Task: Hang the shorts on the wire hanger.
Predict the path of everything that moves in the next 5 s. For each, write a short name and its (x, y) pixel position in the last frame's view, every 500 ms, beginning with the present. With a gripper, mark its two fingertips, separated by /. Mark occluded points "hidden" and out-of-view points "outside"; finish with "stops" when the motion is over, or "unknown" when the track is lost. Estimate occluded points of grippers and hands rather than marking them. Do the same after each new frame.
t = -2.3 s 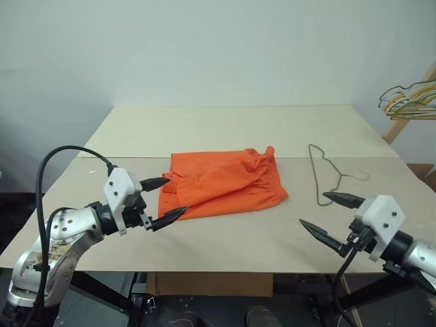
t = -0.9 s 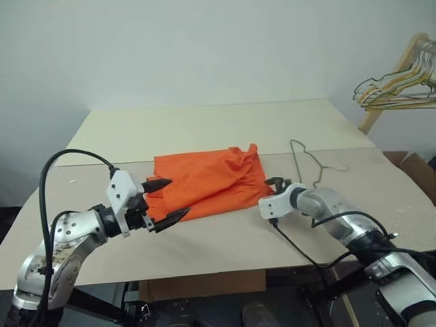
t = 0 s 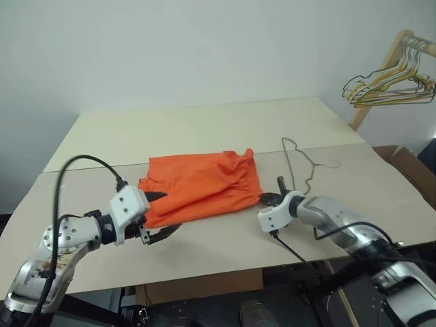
orange shorts: (200, 187) (201, 190) (202, 195) (200, 185) (210, 99) (214, 122) (200, 194) (194, 212) (199, 217) stops
olive wire hanger: (302, 165) (298, 164) (294, 163) (292, 162) (288, 161) (278, 158) (277, 159) (282, 161) (288, 163) stops
left gripper: (168, 194)/(183, 223) (153, 210)/(158, 234) (146, 224)/(147, 234) (151, 180)/(152, 184) (133, 58)/(135, 60) (144, 115)/(145, 117) (150, 246)/(151, 250) (145, 285)/(147, 290) (156, 227)/(159, 251) (176, 171)/(185, 205) (184, 160)/(197, 193)
right gripper: (260, 196)/(260, 200) (262, 198)/(262, 202) (265, 202)/(265, 206) (257, 171)/(257, 175) (277, 77)/(275, 80) (273, 124)/(272, 127) (260, 201)/(260, 205) (264, 217)/(266, 224) (289, 187)/(281, 205) (303, 166)/(289, 187) (299, 173)/(293, 182)

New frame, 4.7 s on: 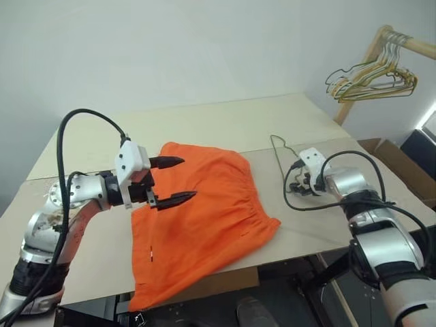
orange shorts: (200, 217) (198, 217) (196, 217) (195, 218) (202, 217) (208, 217) (206, 217) (200, 217) stops
olive wire hanger: (290, 162) (289, 163) (287, 162) (285, 162) (291, 166) (298, 166) (296, 146) (261, 176) (274, 211) (275, 208) (276, 206)
left gripper: (185, 161)/(198, 192) (184, 160)/(197, 193) (185, 160)/(198, 193) (182, 165)/(195, 197) (176, 166)/(191, 199) (175, 168)/(190, 200) (181, 159)/(195, 192) (187, 149)/(200, 180) (189, 156)/(201, 187) (191, 164)/(202, 197) (191, 166)/(202, 198)
right gripper: (302, 168)/(289, 186) (297, 176)/(295, 180) (296, 164)/(298, 170) (290, 175)/(284, 182) (289, 178)/(287, 181) (294, 177)/(294, 180) (306, 165)/(306, 168) (297, 176)/(298, 179) (307, 225)/(316, 232) (317, 217)/(311, 234) (314, 223)/(316, 227)

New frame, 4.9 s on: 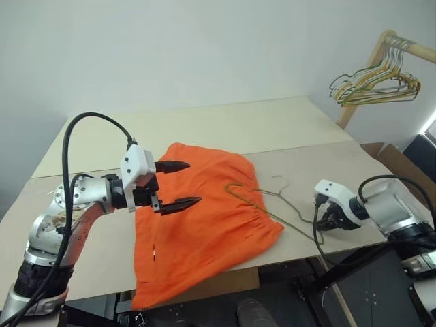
olive wire hanger: (276, 206) (277, 205) (271, 171) (255, 151) (242, 146) (237, 144) (237, 143) (233, 156) (234, 162) (234, 163) (272, 174)
left gripper: (191, 166)/(202, 198) (190, 166)/(202, 198) (182, 143)/(196, 172) (183, 135)/(197, 161) (198, 152)/(207, 178) (205, 166)/(209, 182) (208, 172)/(209, 177) (201, 179)/(202, 182) (201, 183)/(201, 186) (201, 182)/(201, 189) (189, 150)/(194, 174)
right gripper: (314, 223)/(315, 228) (315, 220)/(317, 223) (315, 188)/(317, 191) (305, 159)/(306, 162) (294, 142)/(294, 145) (290, 135)/(290, 138) (290, 135)/(290, 138) (287, 144)/(285, 168) (272, 160)/(270, 182) (269, 175)/(268, 183) (297, 210)/(296, 214)

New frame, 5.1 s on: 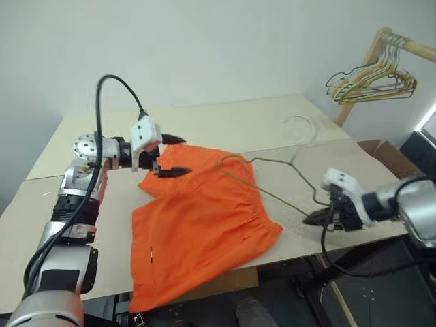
orange shorts: (199, 219) (204, 217) (211, 216) (216, 216) (215, 215) (220, 215) (210, 211) (204, 213) (206, 212) (204, 210) (202, 211)
olive wire hanger: (281, 177) (306, 204) (317, 213) (327, 221) (323, 217) (326, 221) (304, 208) (296, 216) (292, 206) (282, 196) (278, 202)
left gripper: (186, 142)/(192, 170) (197, 151)/(204, 181) (196, 153)/(202, 185) (195, 157)/(202, 189) (193, 157)/(200, 189) (191, 159)/(199, 191) (190, 158)/(197, 191) (187, 157)/(194, 190) stops
right gripper: (305, 218)/(302, 222) (311, 247)/(310, 249) (322, 255)/(321, 258) (341, 266)/(340, 269) (338, 265)/(337, 268) (342, 267)/(341, 270) (316, 249)/(315, 251) (316, 261)/(315, 264) (304, 247)/(304, 250) (291, 235)/(291, 238) (295, 242)/(295, 245)

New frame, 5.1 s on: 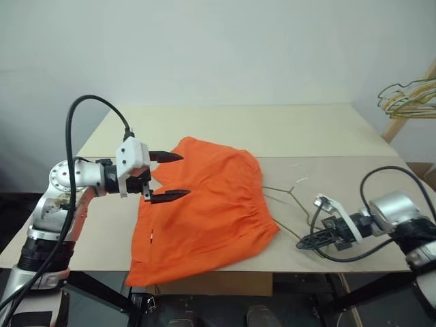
orange shorts: (201, 211) (202, 204) (200, 204) (203, 200) (205, 197) (202, 196) (199, 196) (197, 196) (195, 197) (193, 198) (190, 199)
olive wire hanger: (278, 204) (271, 187) (269, 182) (269, 170) (265, 161) (251, 156) (238, 150) (232, 148) (230, 149) stops
left gripper: (184, 158)/(191, 191) (182, 160)/(189, 193) (182, 159)/(189, 193) (181, 161)/(188, 195) (181, 159)/(186, 193) (185, 149)/(186, 184) (189, 138)/(185, 175) (193, 137)/(189, 168) (193, 148)/(191, 167) (192, 160)/(192, 166) (191, 164)/(191, 168)
right gripper: (296, 245)/(296, 247) (277, 219)/(277, 222) (277, 215)/(277, 217) (275, 202)/(276, 204) (276, 193)/(276, 196) (275, 187)/(274, 191) (274, 181)/(272, 185) (276, 177)/(273, 183) (280, 171)/(275, 181) (284, 165)/(278, 180) (293, 182)/(279, 202)

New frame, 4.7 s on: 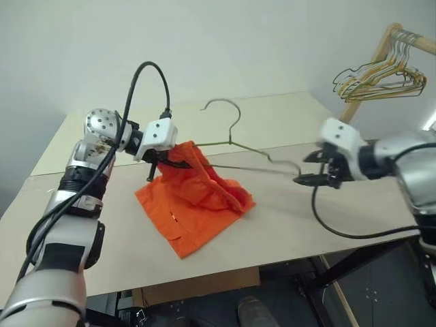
orange shorts: (192, 198) (189, 200) (192, 199) (202, 203) (213, 206) (218, 206) (219, 207) (220, 207) (222, 208) stops
olive wire hanger: (228, 149) (228, 149) (230, 146) (221, 160) (219, 167) (220, 167) (221, 169) (220, 172) (218, 178) (219, 185) (222, 189)
left gripper: (191, 163)/(191, 167) (191, 164)/(191, 168) (193, 163)/(193, 167) (186, 175)/(187, 179) (185, 179)/(185, 184) (185, 180)/(186, 184) (186, 182)/(187, 186) (186, 183)/(187, 187) (186, 188)/(187, 191) (186, 191)/(187, 194) (185, 191)/(185, 195)
right gripper: (302, 161)/(293, 180) (286, 196)/(270, 217) (240, 203)/(231, 212) (259, 197)/(256, 202) (275, 193)/(274, 196) (281, 191)/(280, 195) (281, 193)/(280, 196) (281, 194)/(280, 197) (282, 197)/(282, 201) (285, 205)/(284, 208) (287, 209)/(286, 212)

